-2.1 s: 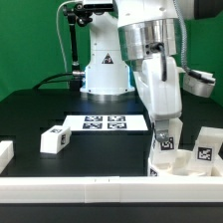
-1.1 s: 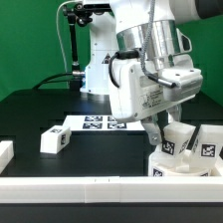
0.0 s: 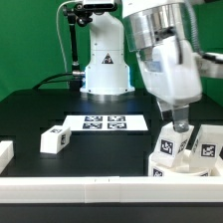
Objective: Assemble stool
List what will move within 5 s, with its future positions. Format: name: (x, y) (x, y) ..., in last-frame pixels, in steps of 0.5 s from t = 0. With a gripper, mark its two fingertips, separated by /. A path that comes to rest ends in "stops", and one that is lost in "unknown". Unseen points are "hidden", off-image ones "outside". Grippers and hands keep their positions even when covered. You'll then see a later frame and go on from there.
white stool leg: (172, 146) (172, 146) (172, 146) (172, 146) (172, 146) (172, 146) (172, 147) (172, 147) (173, 148) (175, 149) (185, 148)
white stool leg: (206, 149) (206, 149) (206, 149) (206, 149) (206, 149) (206, 149) (204, 149) (206, 149) (205, 146) (205, 143) (195, 139)
gripper: (170, 123)/(181, 130) (164, 123)/(193, 126) (159, 125)/(201, 124) (156, 127)/(200, 122) (156, 131)/(193, 123) (157, 139)/(183, 131) (162, 138)/(177, 133) (161, 137)/(178, 134) (156, 138)/(178, 137) (161, 138)/(184, 138) (181, 136)/(200, 137)

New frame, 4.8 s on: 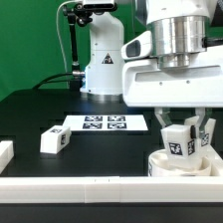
white stool leg: (182, 149) (189, 148) (192, 148) stops
white stool leg: (199, 139) (190, 138) (183, 138) (181, 138) stops
gripper: (172, 136)/(193, 138) (188, 136)/(203, 138) (197, 135)/(204, 139) (196, 134)/(203, 140) (190, 122)/(206, 125) (177, 121)/(217, 121) (172, 123)/(218, 120) (173, 125)/(216, 119) (174, 124)/(210, 118) (184, 128)/(202, 121) (188, 131)/(200, 123)

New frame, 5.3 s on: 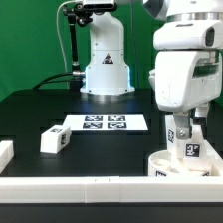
white stool leg: (192, 149) (192, 149) (193, 150) (193, 150) (195, 150) (200, 150) (203, 149) (204, 149) (206, 149) (208, 150) (205, 149)
round white stool seat: (180, 169) (180, 169) (179, 169) (180, 169) (180, 169) (180, 169) (180, 169) (180, 169) (180, 169) (179, 166) (176, 165)
gripper: (187, 136)/(199, 128) (189, 139)/(198, 133) (190, 138)/(198, 134) (187, 138)/(201, 134) (184, 137)/(205, 136) (191, 136)/(215, 137) (195, 134)/(217, 137) (197, 134)/(216, 137) (203, 134)/(213, 138) (213, 134)/(214, 138) (221, 134)/(216, 139)

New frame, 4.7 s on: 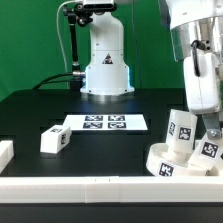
white stool leg: (208, 150) (203, 149) (199, 148) stops
white stool leg: (181, 134) (176, 136) (171, 137) stops
round white stool seat: (178, 164) (176, 165) (174, 166) stops
gripper: (218, 134)/(216, 138) (221, 133)/(217, 140) (196, 122)/(201, 127) (160, 127)/(167, 131) (154, 128)/(168, 134) (118, 130)/(140, 135) (107, 136)/(146, 140) (97, 138)/(137, 140) (25, 133)/(61, 136) (23, 136)/(57, 140) (22, 137)/(52, 140)

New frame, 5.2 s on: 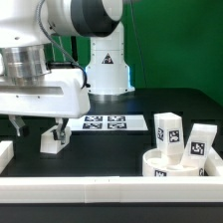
white stool leg: (56, 139) (56, 139) (56, 139) (56, 139) (56, 139) (56, 139) (55, 139) (71, 125) (85, 116) (91, 117) (110, 116)
gripper: (26, 137)/(55, 139) (34, 138)/(62, 140) (35, 134)/(63, 135) (37, 136)/(64, 138) (40, 131)/(65, 135) (34, 140)/(60, 144) (46, 142)/(62, 145) (49, 138)/(63, 140) (85, 112)/(100, 116) (83, 121)/(99, 124) (105, 115)/(123, 117)

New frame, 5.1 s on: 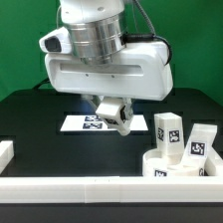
white stool leg: (114, 116) (128, 121) (142, 125) (147, 127) (154, 131) (153, 136) (153, 139) (153, 141) (153, 143) stops
gripper: (105, 117)/(123, 118) (122, 116)/(142, 117) (131, 121)/(152, 120) (135, 122)/(157, 121) (145, 126)/(167, 125) (143, 131)/(165, 132) (143, 137)/(165, 138) (143, 141)/(164, 141) (135, 135)/(175, 135) (132, 123)/(174, 122) (130, 125)/(172, 125)

